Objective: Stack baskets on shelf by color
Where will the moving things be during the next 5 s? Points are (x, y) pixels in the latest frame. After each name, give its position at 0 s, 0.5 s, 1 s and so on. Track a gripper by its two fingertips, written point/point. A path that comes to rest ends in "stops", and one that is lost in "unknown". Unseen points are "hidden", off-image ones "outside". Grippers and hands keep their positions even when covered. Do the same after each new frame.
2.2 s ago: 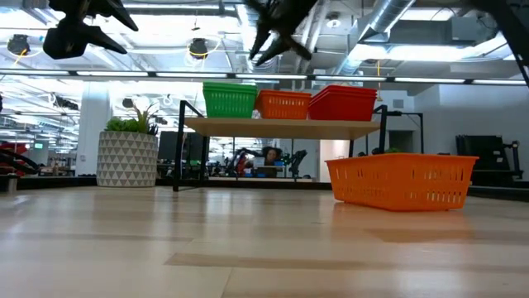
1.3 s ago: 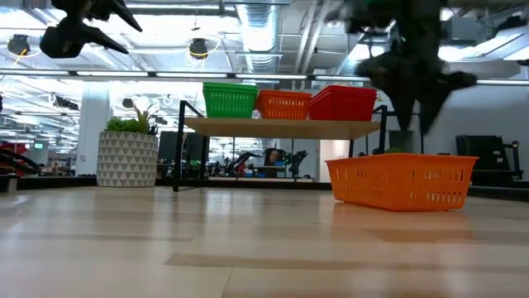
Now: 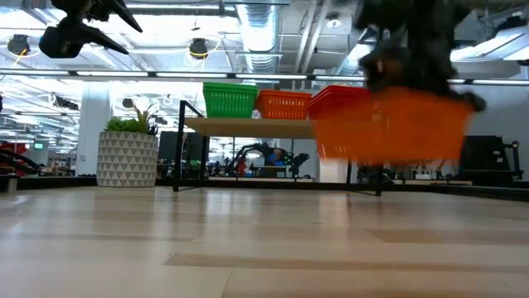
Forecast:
orange plastic basket: (390, 126) (314, 3) (286, 56) (285, 67) (284, 78) (281, 92) (279, 100) stops
right gripper: (410, 119)/(416, 122) (336, 12)/(340, 14) (303, 59)/(307, 61) (302, 67)/(306, 69) (301, 75)/(304, 77) (295, 76)/(302, 81) (308, 73)/(318, 75) (334, 87)/(340, 88) (336, 89)/(341, 89) (325, 92)/(329, 93) (311, 91)/(316, 93)

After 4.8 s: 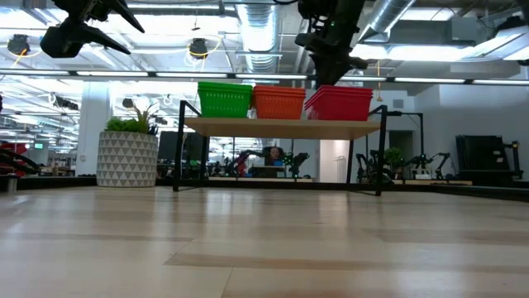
orange plastic basket: (279, 100) (279, 100) (293, 97) (293, 97) (293, 97) (290, 97) stops
stack of orange baskets: (279, 105) (279, 105) (293, 103) (293, 103) (293, 103) (289, 103) stops
left gripper: (130, 54)/(144, 33) (130, 54)/(144, 33) (130, 54)/(145, 32) (130, 54)/(145, 32) (130, 54)/(145, 32) (130, 54)/(145, 32) (132, 52)/(147, 31) (143, 47)/(156, 26) outside outside (107, 2)/(93, 0)
right gripper: (318, 94)/(322, 95) (301, 85)/(308, 89) (303, 93)/(307, 94) (307, 71)/(312, 74) (320, 85)/(324, 87) (305, 80)/(309, 82) (291, 72)/(296, 75) (286, 60)/(291, 63) outside (410, 23)/(411, 32) (420, 24)/(418, 35)

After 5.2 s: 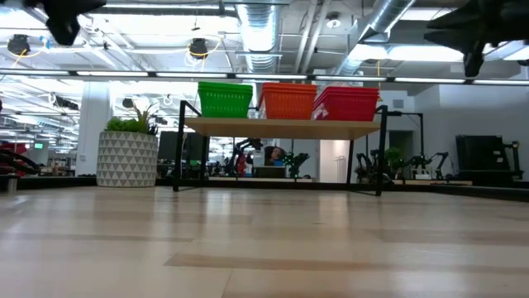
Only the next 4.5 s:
left gripper: (107, 2)/(93, 0) (123, 38)/(110, 22) (138, 68)/(128, 47) (141, 70)/(132, 50) stops
right gripper: (427, 25)/(423, 36) (413, 57)/(411, 68) (404, 79)/(403, 90) stops

